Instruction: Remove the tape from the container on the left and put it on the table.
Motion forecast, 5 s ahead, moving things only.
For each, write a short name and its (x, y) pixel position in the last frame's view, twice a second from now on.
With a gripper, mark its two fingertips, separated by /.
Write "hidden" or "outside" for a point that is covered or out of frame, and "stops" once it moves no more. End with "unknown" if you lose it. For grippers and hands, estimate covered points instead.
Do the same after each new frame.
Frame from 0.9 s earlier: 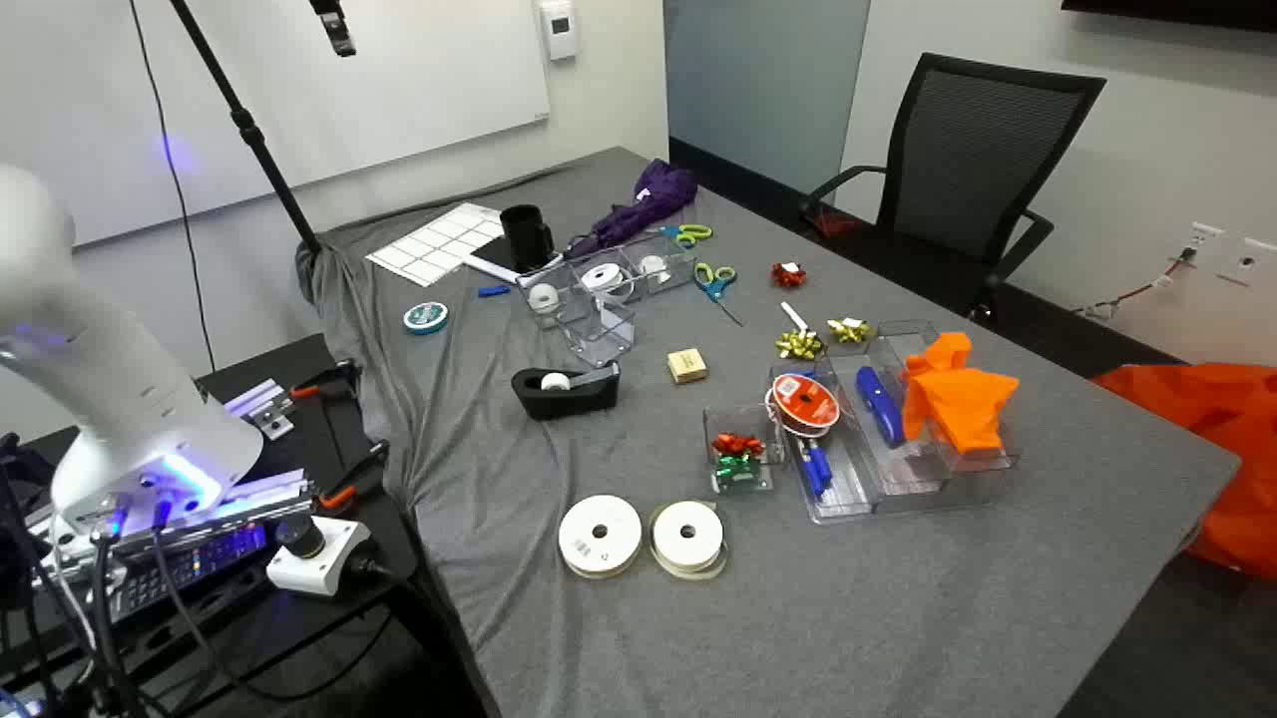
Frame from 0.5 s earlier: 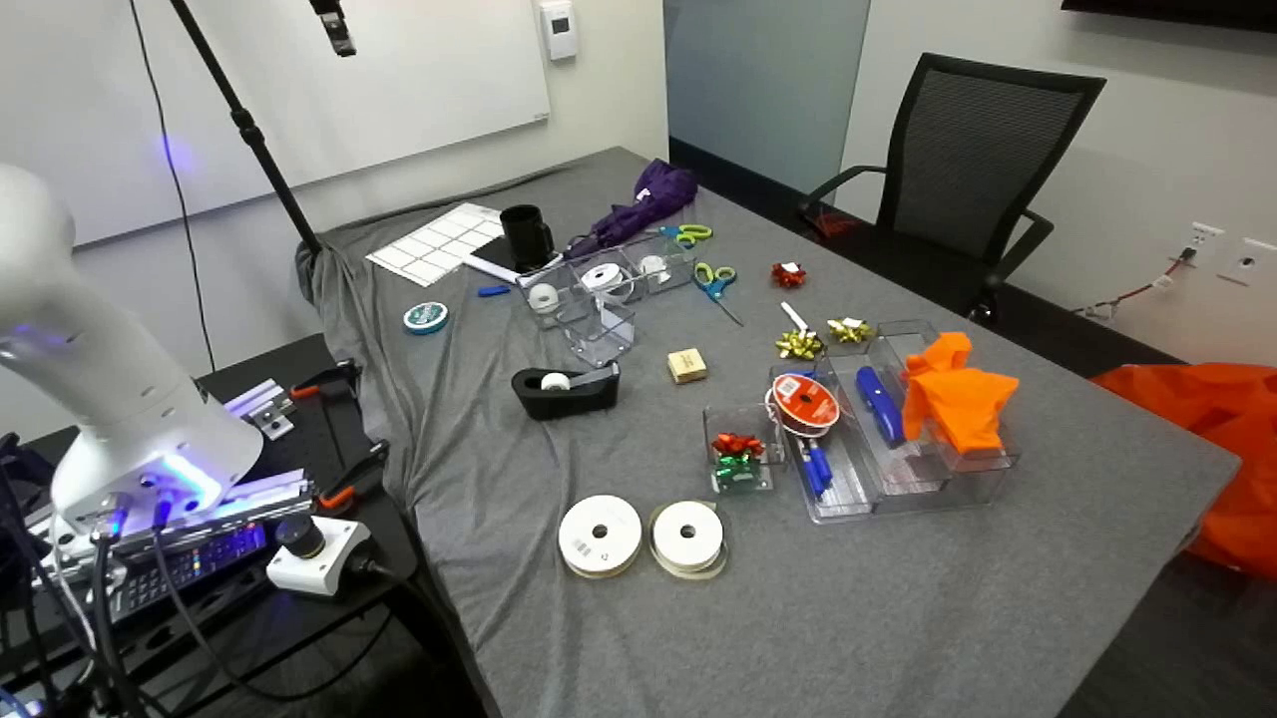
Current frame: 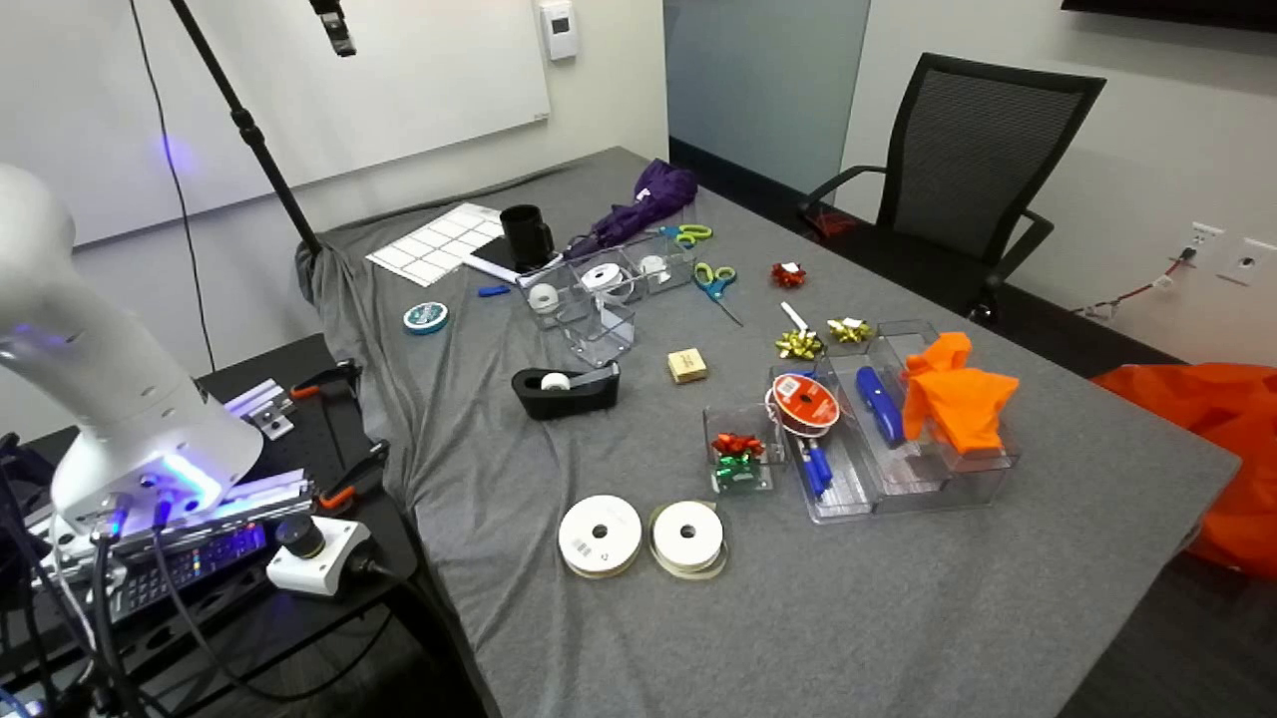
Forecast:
gripper: (350, 48)/(351, 51) (369, 57)/(370, 57) (467, 125)/(461, 111) (506, 194)/(498, 175) (527, 217)/(519, 194) (548, 238)/(542, 214) (555, 269)/(553, 242) (551, 286)/(550, 261) (549, 291)/(548, 271) (549, 298)/(548, 291) (548, 309)/(547, 302)

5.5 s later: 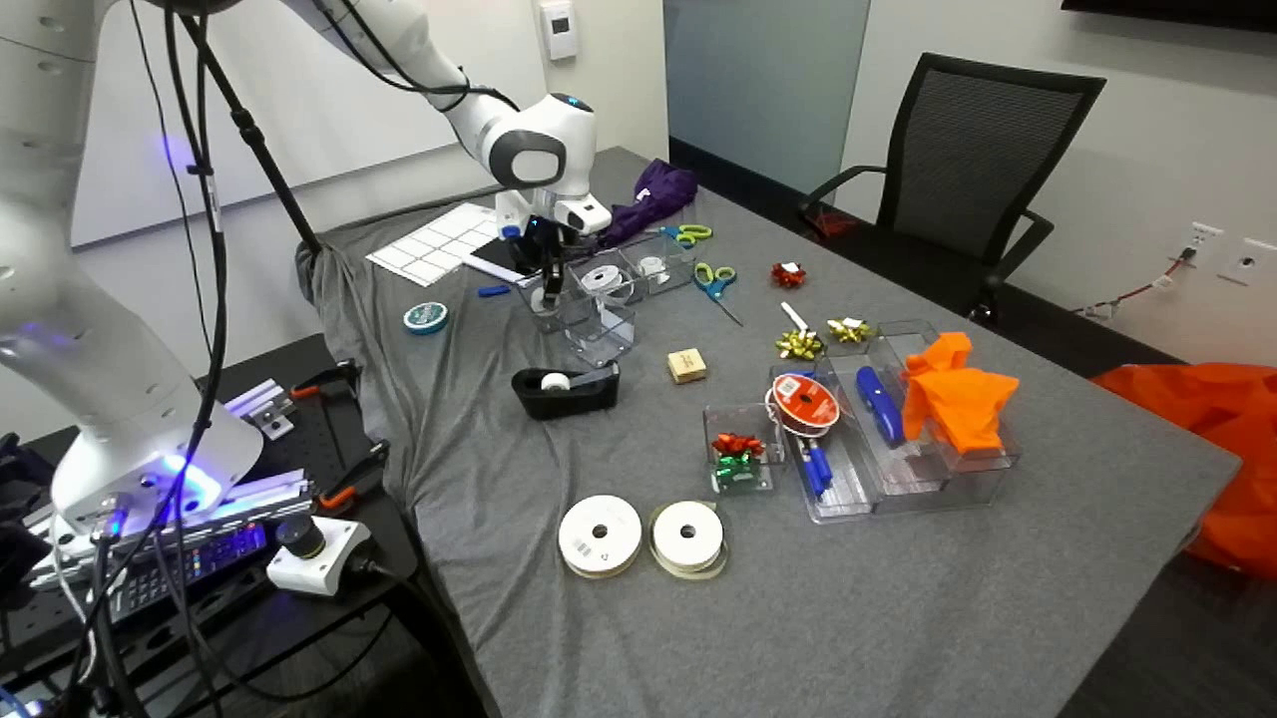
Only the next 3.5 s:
small white tape roll: (547, 301) (541, 274) (497, 299) (483, 376) (483, 435) (496, 440) (502, 436) (507, 433)
gripper: (550, 306)/(549, 301) (549, 277)/(548, 271) (503, 296)/(501, 292) (490, 379)/(488, 378) (489, 440)/(486, 440) (506, 438)/(498, 435) (527, 436)/(512, 424) (526, 430)/(508, 415)

